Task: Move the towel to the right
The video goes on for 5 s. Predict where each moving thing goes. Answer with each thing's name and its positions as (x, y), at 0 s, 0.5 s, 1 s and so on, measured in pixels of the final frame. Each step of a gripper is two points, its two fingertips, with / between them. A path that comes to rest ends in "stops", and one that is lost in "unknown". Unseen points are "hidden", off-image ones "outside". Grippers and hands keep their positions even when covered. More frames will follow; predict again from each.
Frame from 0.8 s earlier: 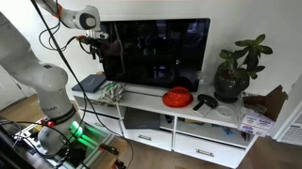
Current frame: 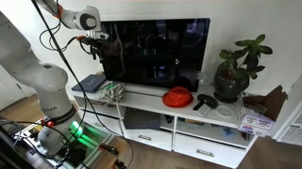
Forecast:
gripper: (102, 63)/(96, 60) (105, 74)/(100, 71) (109, 84)/(103, 80) (110, 88)/(104, 84) (112, 88)/(106, 85) (115, 88)/(109, 86) (114, 89)/(110, 87) (114, 89)/(111, 88) (114, 89)/(112, 88) (113, 88)/(113, 88) (113, 87)/(112, 87)

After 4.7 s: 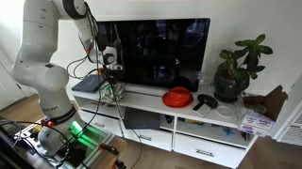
striped towel: (113, 93) (113, 91) (113, 89) (117, 87) (122, 86) (127, 85) (129, 84) (145, 78) (148, 81) (143, 88) (138, 94)
gripper: (113, 88)/(113, 88) (112, 84)/(112, 84) (111, 76)/(111, 76) (116, 69)/(116, 69) (126, 63)/(126, 63) (131, 59)/(131, 59) (132, 58)/(132, 58) (143, 46)/(143, 46) (143, 54)/(143, 54) (135, 64)/(135, 64) (129, 71)/(129, 70)

